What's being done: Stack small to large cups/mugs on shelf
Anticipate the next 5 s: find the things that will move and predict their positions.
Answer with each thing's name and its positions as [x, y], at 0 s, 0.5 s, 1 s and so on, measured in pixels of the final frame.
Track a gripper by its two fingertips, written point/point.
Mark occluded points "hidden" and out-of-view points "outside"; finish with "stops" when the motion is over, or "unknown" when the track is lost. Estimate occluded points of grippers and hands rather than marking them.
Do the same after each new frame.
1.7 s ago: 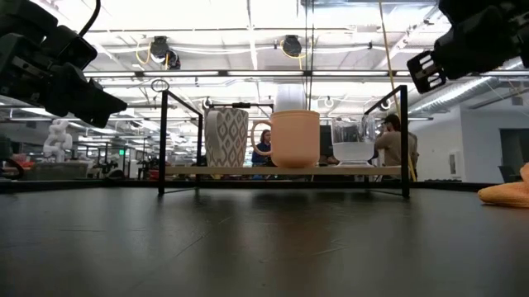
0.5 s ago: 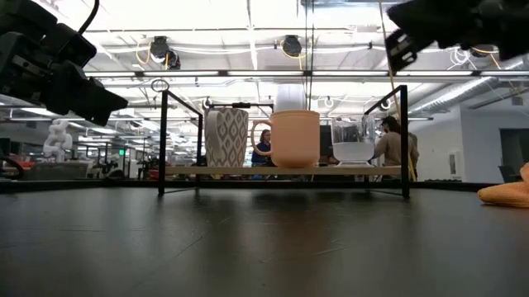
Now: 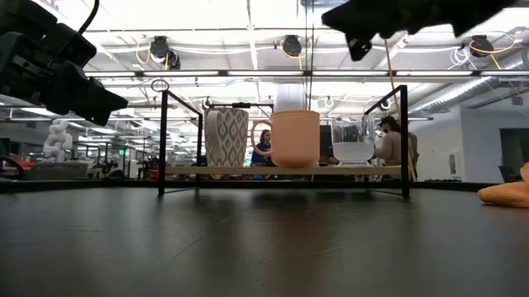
right gripper: [322, 21]/[322, 16] [313, 43]/[314, 40] [303, 66]/[305, 64] [295, 84]/[298, 83] [312, 101]/[307, 92] [307, 120]/[303, 111] [308, 129]/[303, 120] [305, 123]/[303, 120] [299, 120]/[298, 118] stops

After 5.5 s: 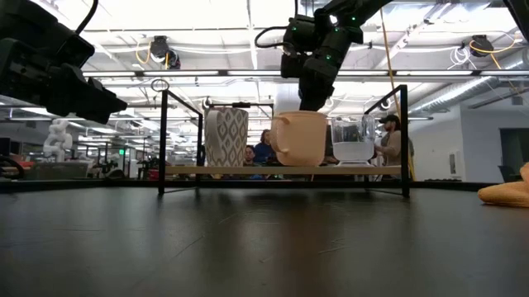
peach mug: [299, 139] [292, 138] [294, 139] [295, 139] [298, 139] [296, 139] [295, 139] [294, 139] [291, 139] [288, 139] [287, 138]
right gripper: [303, 120]/[303, 118] [294, 123]/[294, 121] [289, 121]/[290, 120] [288, 122]/[289, 120] [286, 121]/[288, 120] [283, 124]/[286, 123] [283, 124]/[286, 123] [283, 124]/[285, 123] [279, 125]/[282, 124] stops

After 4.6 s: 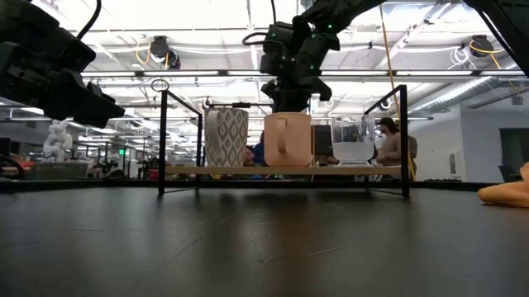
left gripper: [123, 114]/[124, 110] [123, 114]/[124, 110] [123, 115]/[124, 111] [123, 116]/[124, 112] [123, 116]/[124, 112] [123, 116]/[124, 112] [124, 114]/[125, 110] [125, 113]/[126, 109] [126, 109]/[126, 105] [127, 102]/[128, 98] [130, 86]/[131, 82]
right gripper: [277, 125]/[279, 125] [276, 126]/[278, 126] [278, 129]/[281, 128] [281, 132]/[285, 131] [278, 132]/[284, 131] [275, 121]/[282, 122] [277, 77]/[282, 78] outside outside [390, 21]/[390, 18] [412, 32]/[412, 28]

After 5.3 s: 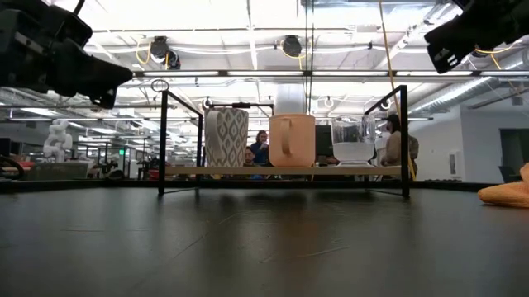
right gripper: [426, 39]/[426, 35] [426, 59]/[426, 54] [433, 59]/[433, 55] [431, 66]/[431, 62] [432, 65]/[432, 61] [436, 63]/[436, 59] [435, 63]/[435, 59] [433, 65]/[433, 61] [430, 66]/[430, 62] stops

